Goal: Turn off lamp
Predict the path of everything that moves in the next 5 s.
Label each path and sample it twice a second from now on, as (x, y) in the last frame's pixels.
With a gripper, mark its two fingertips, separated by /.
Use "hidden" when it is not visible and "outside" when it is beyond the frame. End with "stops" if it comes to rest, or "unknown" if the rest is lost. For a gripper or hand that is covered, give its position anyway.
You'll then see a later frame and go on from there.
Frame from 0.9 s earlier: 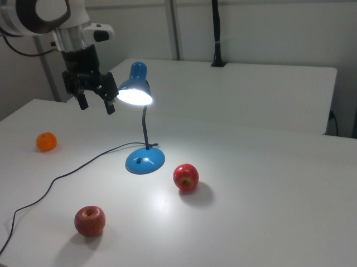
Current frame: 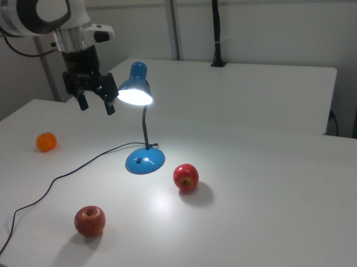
gripper: (118, 114)/(95, 111) (111, 118)/(105, 117) (108, 118)/(108, 118) (121, 129)/(121, 129) (136, 151)/(136, 151) (147, 161)/(147, 161) (146, 159)/(146, 159) (147, 161)/(146, 161) (147, 162)/(146, 162) (142, 176)/(142, 176) (133, 172)/(133, 172)

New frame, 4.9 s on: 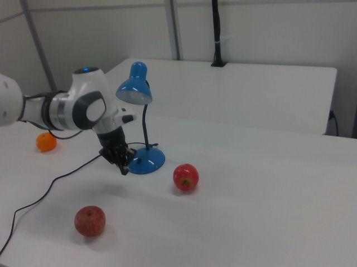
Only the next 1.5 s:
gripper: (135, 175)/(134, 175) (117, 147)/(117, 147) (106, 125)/(106, 125) (114, 123)/(103, 122)

